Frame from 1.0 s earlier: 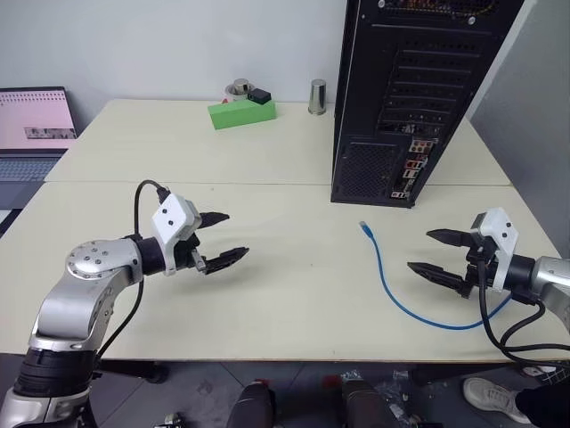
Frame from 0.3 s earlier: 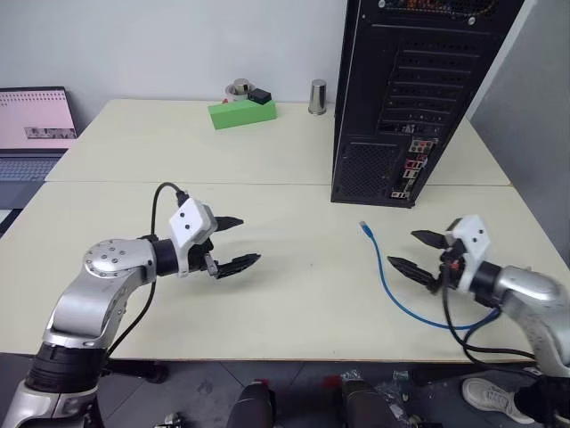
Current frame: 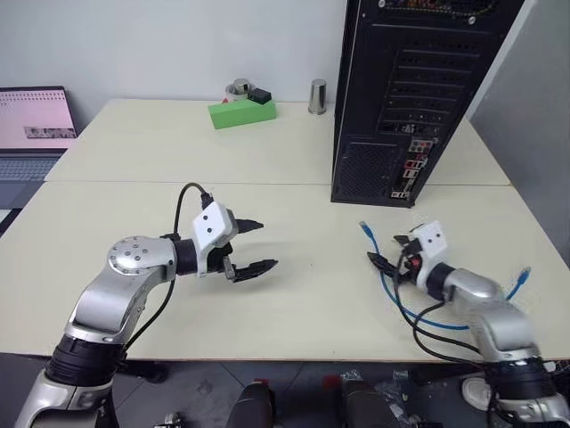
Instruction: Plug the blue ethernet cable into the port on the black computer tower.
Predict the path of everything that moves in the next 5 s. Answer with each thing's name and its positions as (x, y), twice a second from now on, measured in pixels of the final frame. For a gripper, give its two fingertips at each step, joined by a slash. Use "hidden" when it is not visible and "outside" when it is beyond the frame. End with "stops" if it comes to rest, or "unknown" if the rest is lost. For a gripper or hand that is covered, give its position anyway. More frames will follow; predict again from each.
blue ethernet cable: (433, 298) (433, 298) (448, 298) (430, 297) (418, 296) (415, 293) (415, 294) (419, 292) stops
left gripper: (264, 226)/(278, 261) (268, 223)/(281, 259) (273, 226)/(285, 263) (291, 234)/(297, 271) (300, 246)/(302, 273) (298, 255)/(301, 264) (299, 256)/(302, 265) (313, 244)/(310, 255) (313, 251)/(322, 237) (311, 245)/(319, 231) (311, 247)/(319, 233)
right gripper: (393, 236)/(366, 252) (382, 233)/(362, 244) (375, 238)/(372, 242) (342, 251)/(340, 256) (322, 259)/(320, 264) (318, 258)/(317, 263) (320, 259)/(318, 265) (341, 238)/(334, 264) (320, 243)/(311, 261) (322, 245)/(314, 254) (323, 246)/(315, 254)

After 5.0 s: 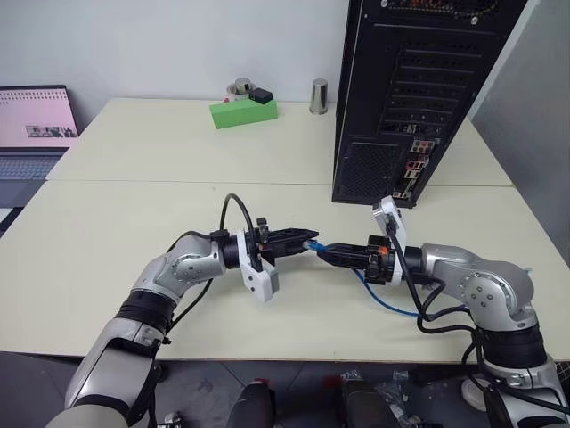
blue ethernet cable: (419, 289) (423, 283) (442, 275) (460, 268) stops
left gripper: (311, 247)/(319, 233) (305, 213)/(313, 245) (329, 197)/(345, 225) (346, 179)/(365, 204) (346, 178)/(366, 203) (344, 175)/(363, 202) (344, 175)/(363, 202) (345, 175)/(364, 202) (354, 174)/(374, 202) (358, 171)/(379, 200) (353, 167)/(373, 198)
right gripper: (323, 246)/(315, 254) (350, 218)/(345, 224) (385, 194)/(378, 199) (412, 171)/(406, 177) (416, 167)/(410, 172) (413, 167)/(407, 172) (415, 167)/(409, 172) (416, 167)/(410, 172) (416, 167)/(410, 172) (411, 160)/(403, 166) (416, 164)/(404, 170)

